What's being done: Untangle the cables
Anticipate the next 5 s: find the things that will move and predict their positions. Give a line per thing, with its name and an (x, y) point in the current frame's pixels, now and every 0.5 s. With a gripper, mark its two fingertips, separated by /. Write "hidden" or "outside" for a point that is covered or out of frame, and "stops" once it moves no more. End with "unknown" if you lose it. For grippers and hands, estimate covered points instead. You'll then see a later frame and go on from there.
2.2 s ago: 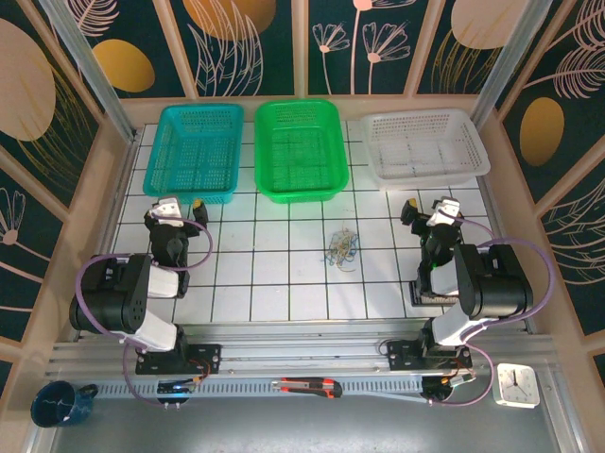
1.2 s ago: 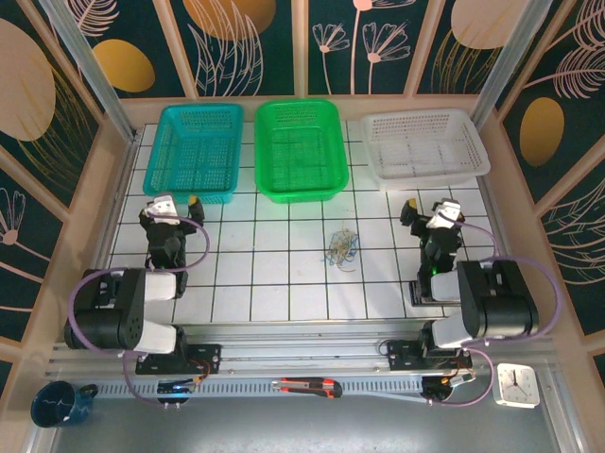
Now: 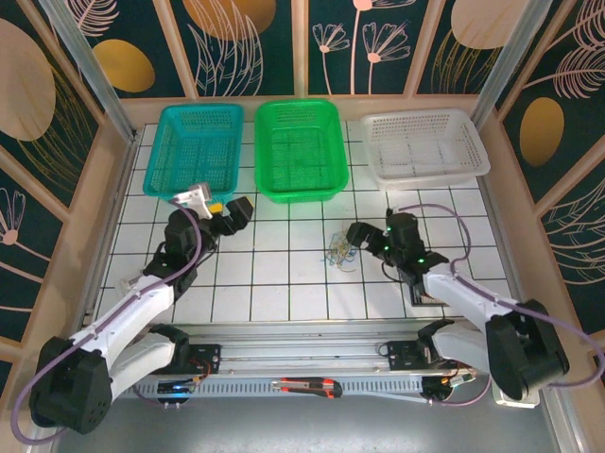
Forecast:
tangled cable bundle: (341, 249) (325, 247) (316, 247) (319, 247) (319, 246) (319, 242) (311, 242) (307, 243) (301, 241) (294, 238) (297, 238)
thin white cable: (343, 244) (329, 243) (322, 241) (325, 241) (325, 239) (323, 236) (315, 235) (310, 235) (303, 229) (295, 220) (298, 220)
thin yellow cable: (341, 253) (324, 252) (314, 251) (317, 252) (317, 251) (317, 246) (309, 247) (306, 248) (301, 246) (294, 242) (296, 243)
robot's left gripper: (221, 204)/(246, 197) (230, 218)/(255, 209) (236, 219)/(260, 210) (257, 225)/(281, 220) (269, 230)/(293, 226) (266, 229)/(293, 229) (270, 233)/(297, 238) (286, 230)/(312, 239) (284, 232)/(311, 240) (275, 240)/(303, 248) (272, 234)/(300, 242)
robot's right gripper: (353, 231)/(378, 242) (301, 240)/(324, 247) (318, 212)/(342, 218) (335, 220)/(348, 225) (332, 223)/(339, 225) (329, 212)/(329, 212) (313, 214)/(313, 214) (305, 215)/(305, 215) (301, 214)/(302, 214) (299, 196)/(299, 196) (300, 195)/(301, 195)

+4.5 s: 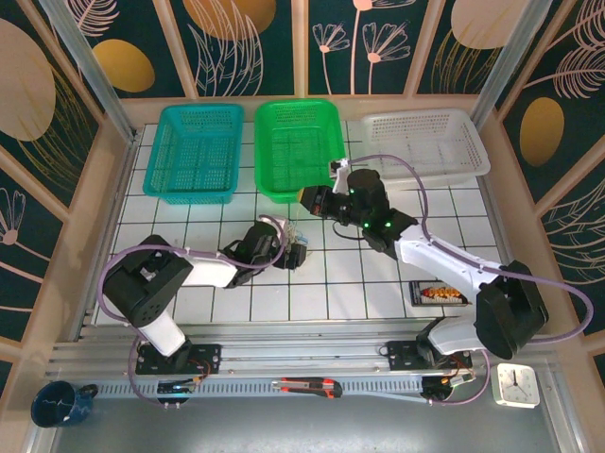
thin white cable: (295, 219) (298, 220) (301, 221) (318, 206) (344, 180) (370, 154) (391, 143) (408, 143) (399, 151) stops
robot's left gripper: (274, 241)/(301, 249) (271, 234)/(299, 242) (269, 230)/(297, 241) (289, 220)/(314, 236) (288, 230)/(308, 242) (284, 227)/(309, 241) (285, 209)/(312, 222) (281, 206)/(308, 213) (278, 207)/(306, 213) (270, 222)/(297, 221) (241, 234)/(264, 224)
robot's right gripper: (299, 195)/(299, 195) (301, 195)/(301, 195) (302, 198)/(302, 198) (302, 198)/(302, 198) (302, 164)/(302, 164) (359, 109)/(359, 109) (421, 98)/(421, 98) (423, 98)/(426, 101) (397, 110)/(408, 121) (325, 187)/(338, 192) (275, 242)/(285, 240)

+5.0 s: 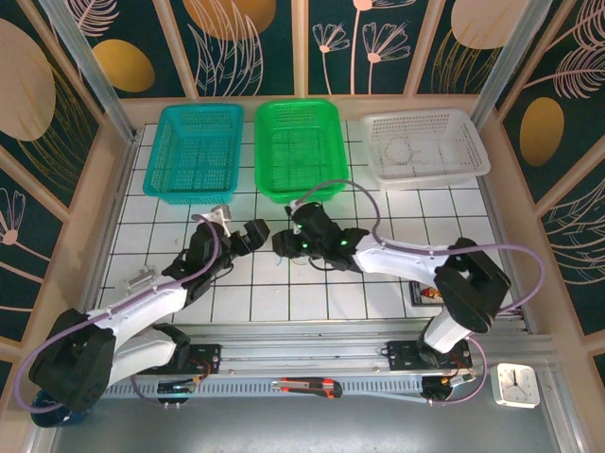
thin yellow cable: (298, 248) hidden hidden hidden (298, 248) hidden hidden hidden (293, 233) stops
robot's left gripper: (241, 234)/(264, 224) (225, 229)/(247, 216) (228, 226)/(249, 213) (229, 225)/(250, 212) (230, 229)/(250, 217) (225, 226)/(246, 213) (222, 227)/(243, 214) (222, 227)/(242, 214) (222, 227)/(244, 215) (244, 228)/(265, 224) (269, 228)/(293, 230)
robot's right gripper: (276, 241)/(286, 239) (273, 251)/(282, 247) (275, 250)/(283, 247) (278, 247)/(278, 247) (273, 222)/(273, 222) (269, 252)/(278, 247) (269, 250)/(278, 245) (277, 248)/(277, 248) (275, 219)/(275, 219) (287, 213)/(287, 213) (287, 209)/(287, 209)

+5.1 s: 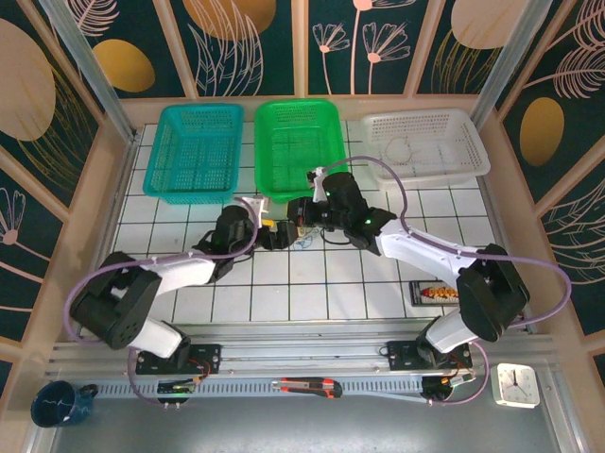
tangled cable bundle: (297, 233) (300, 233) (305, 240) (302, 238) (299, 236) (296, 242) (292, 249) stops
thin yellow cable: (297, 230) (297, 217) (299, 213) (297, 213) (295, 212) (314, 180) (337, 140) (385, 146) (409, 152) (423, 157) (423, 159)
robot's left gripper: (274, 223)/(297, 226) (281, 233)/(293, 235) (274, 233)/(292, 236) (275, 220)/(294, 228) (296, 212)/(310, 219) (296, 231)/(301, 233) (291, 230)/(304, 234) (290, 209)/(310, 213) (288, 208)/(309, 210) (281, 203)/(302, 205) (266, 213)/(289, 209)
robot's right gripper: (287, 209)/(287, 209) (295, 181)/(295, 181) (299, 171)/(299, 171) (297, 184)/(297, 185) (295, 185)/(295, 185) (304, 145)/(304, 145) (353, 104)/(353, 104) (401, 103)/(401, 103) (423, 122)/(424, 122) (421, 117)/(430, 126) (378, 132)/(387, 138)

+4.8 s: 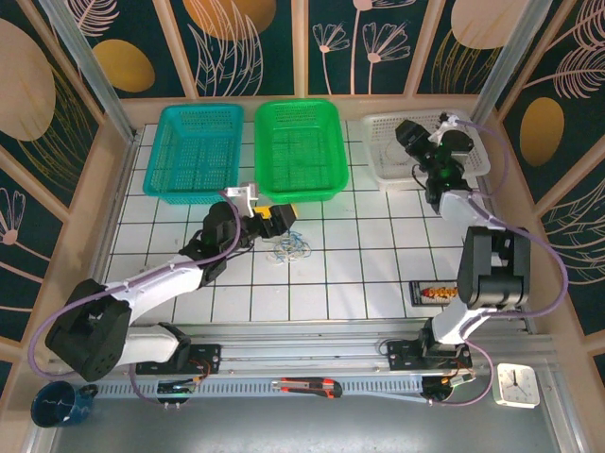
robot's left gripper: (272, 208)/(294, 207) (258, 223)/(281, 215) (240, 232)/(260, 217) (244, 234)/(265, 220) (243, 232)/(262, 217) (245, 233)/(263, 218) (223, 225)/(239, 207) (217, 226)/(232, 207) stops
robot's right gripper: (401, 123)/(410, 130) (336, 171)/(346, 174) (300, 211)/(312, 211) (283, 231)/(295, 228) (285, 242)/(288, 241) (294, 243)/(299, 241) (267, 222)/(277, 217) (258, 237)/(268, 230) (262, 243)/(271, 234) (267, 241)/(267, 241) (263, 234)/(271, 228)

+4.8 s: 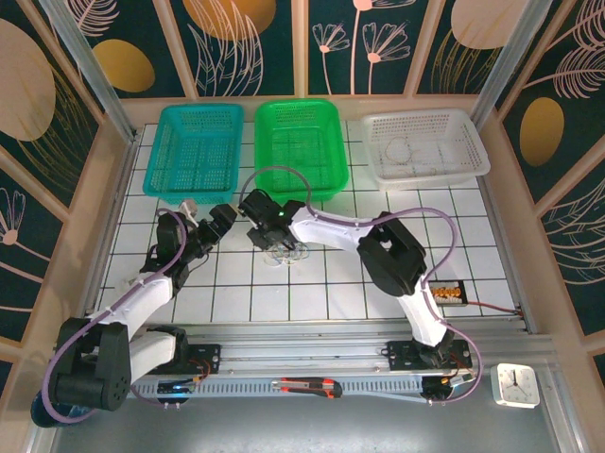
robot's left gripper: (219, 228)/(234, 210) (224, 229)/(238, 212) (231, 233)/(244, 216) (240, 234)/(254, 219) (243, 230)/(258, 215) (244, 233)/(259, 218) (242, 234)/(258, 218) stops
robot's right gripper: (260, 237)/(267, 232) (289, 230)/(298, 226) (291, 236)/(300, 233) (290, 237)/(297, 235) (292, 237)/(292, 237) (289, 214)/(289, 213) (273, 244)/(281, 241) (268, 262)/(275, 259) (270, 264)/(278, 260) (273, 256)/(282, 252) (279, 249)/(279, 249)

